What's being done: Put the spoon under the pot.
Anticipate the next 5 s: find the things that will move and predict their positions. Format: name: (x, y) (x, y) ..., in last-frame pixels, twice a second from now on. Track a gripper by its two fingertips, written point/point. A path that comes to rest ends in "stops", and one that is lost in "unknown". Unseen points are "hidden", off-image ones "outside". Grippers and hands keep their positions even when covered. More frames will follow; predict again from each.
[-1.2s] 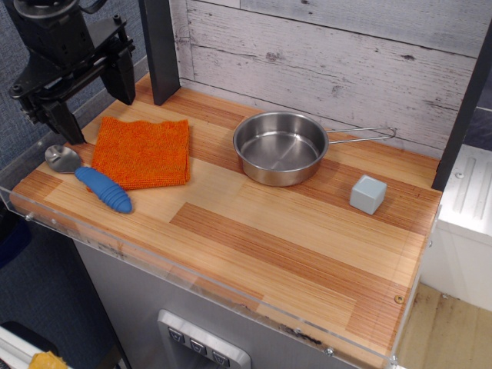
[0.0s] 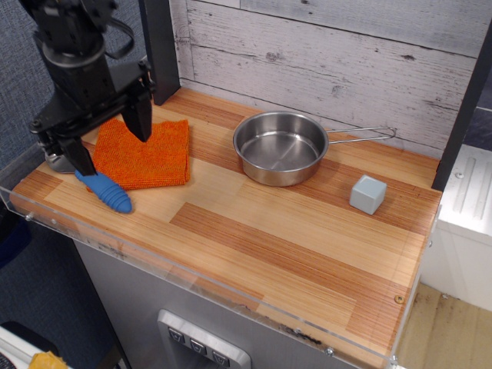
spoon with blue handle: (90, 178) (90, 178) (90, 178) (90, 178) (87, 180) (77, 181) (92, 145) (113, 98) (173, 114) (254, 167) (275, 201)
black robot gripper: (90, 175)/(145, 140) (92, 202)/(147, 169) (93, 223)/(140, 192) (99, 227)/(139, 202) (105, 226)/(134, 208) (99, 220)/(123, 204) (118, 181)/(143, 162) (145, 134)/(170, 112) (209, 152)/(234, 129) (294, 212)/(318, 189) (315, 251)/(339, 230)

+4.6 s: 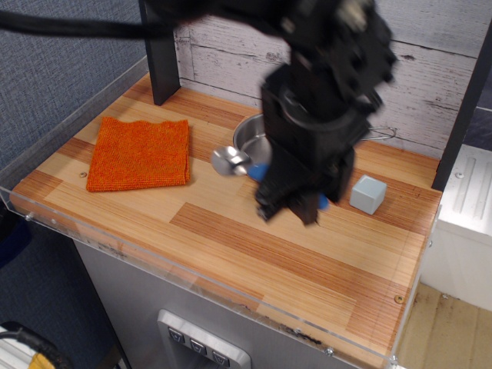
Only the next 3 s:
spoon with blue handle: (270, 178) (276, 206) (283, 235) stops
black robot gripper: (311, 224)/(335, 201) (317, 258)/(340, 237) (323, 291)/(344, 272) (314, 300)/(347, 267) (309, 295)/(348, 251) (302, 265)/(343, 213) (281, 236)/(326, 180)

